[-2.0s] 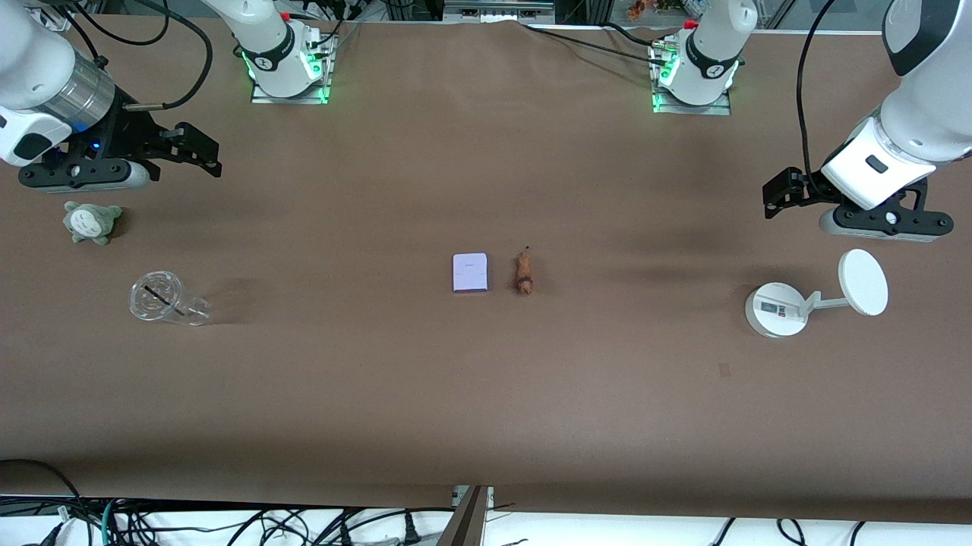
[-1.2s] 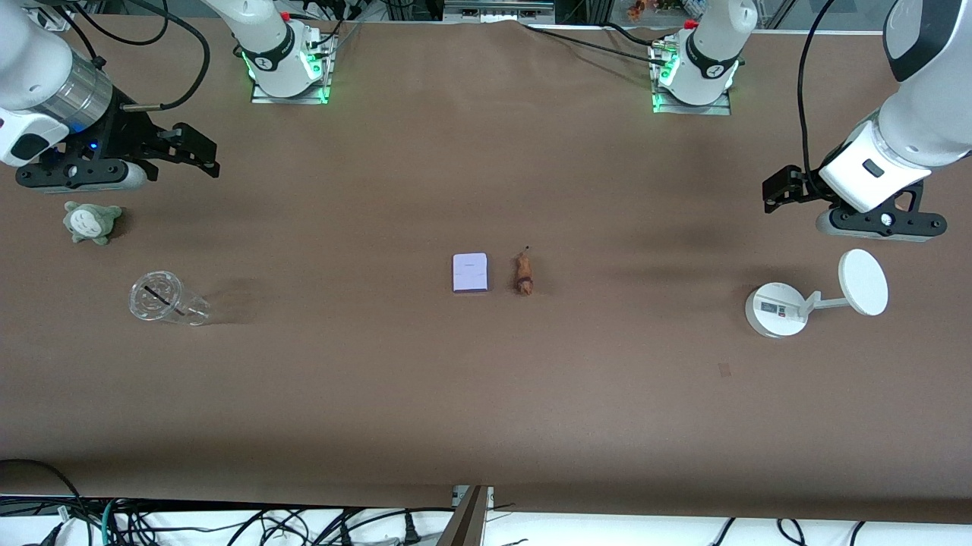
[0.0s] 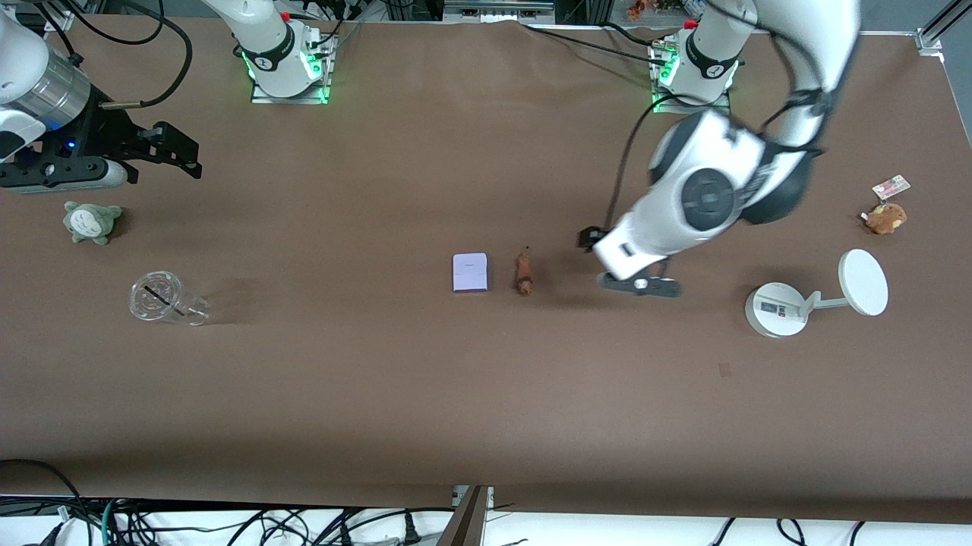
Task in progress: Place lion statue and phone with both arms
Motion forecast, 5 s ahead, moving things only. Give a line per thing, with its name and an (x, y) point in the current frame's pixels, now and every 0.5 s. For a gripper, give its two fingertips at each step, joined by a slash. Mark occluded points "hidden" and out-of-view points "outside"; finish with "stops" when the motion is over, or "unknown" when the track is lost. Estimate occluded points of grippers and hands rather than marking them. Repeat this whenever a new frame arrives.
brown lion statue: (524, 273) hidden hidden hidden hidden hidden hidden hidden (727, 314) stops
robot's left gripper: (592, 246)/(638, 253) (520, 263)/(560, 269) (509, 271)/(547, 277) (518, 278)/(533, 281) (550, 274)/(566, 276) (654, 297)/(671, 298) (705, 316)/(722, 315) (714, 321)/(738, 320) (725, 317)/(772, 315) (783, 295)/(841, 289) (822, 264)/(882, 266)
robot's right gripper: (139, 178)/(197, 174) (137, 178)/(195, 174) (148, 184)/(205, 179) (173, 194)/(229, 187) (173, 194)/(228, 187) (188, 202)/(243, 194) (273, 215)/(325, 209) (377, 237)/(423, 234) (429, 266)/(470, 261) (449, 274)/(488, 267) (447, 278)/(485, 271)

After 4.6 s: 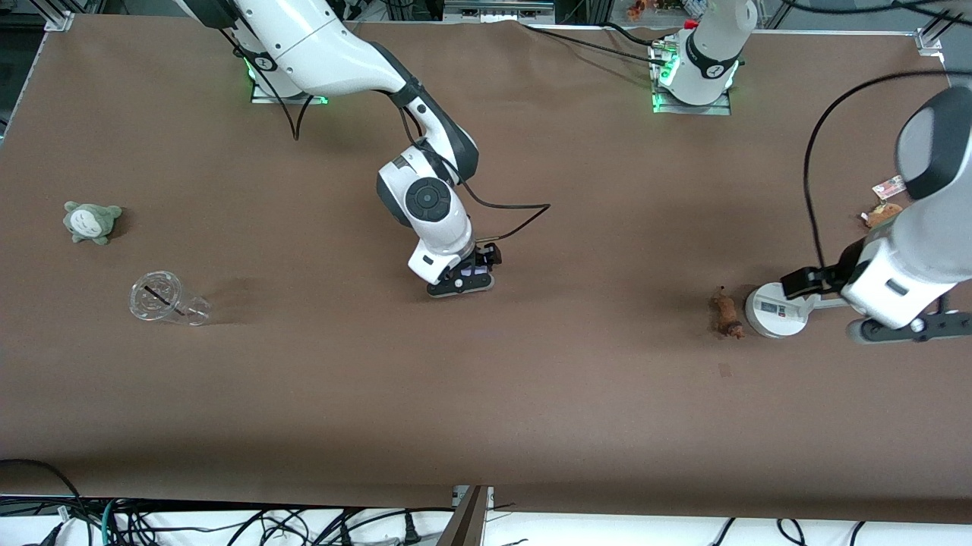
lavender folded phone: (471, 271) (471, 271) (471, 271) (471, 271) (471, 271) (412, 288) (313, 296) (290, 305) (267, 315) (254, 321) (254, 323)
robot's left gripper: (789, 291)/(849, 286) (823, 260)/(884, 262) (815, 218)/(876, 219) (807, 220)/(868, 222) (807, 216)/(867, 218) stops
robot's right gripper: (449, 274)/(488, 267) (447, 279)/(485, 272) (447, 279)/(485, 273) (450, 282)/(488, 276) (453, 285)/(486, 279) (395, 296)/(433, 293) (288, 300)/(331, 294) (248, 312)/(286, 306) (237, 322)/(274, 316) (233, 335)/(269, 329) (235, 335)/(275, 328)

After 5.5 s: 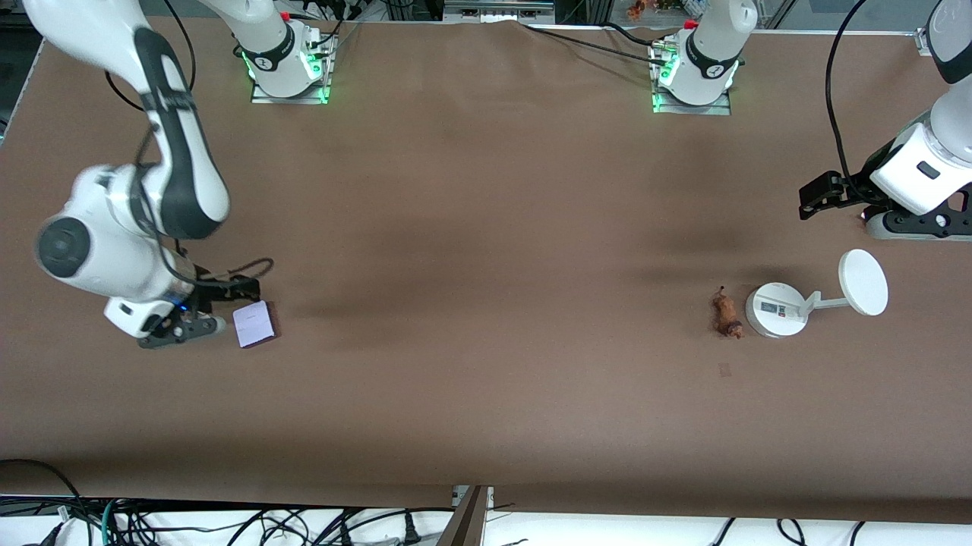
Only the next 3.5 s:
robot's right gripper: (210, 306)/(254, 296) (157, 259)/(209, 245) (127, 218)/(184, 207) (129, 214)/(186, 205) (123, 205)/(181, 195) (99, 176)/(156, 168) (103, 157)/(165, 148) (96, 171)/(160, 159)

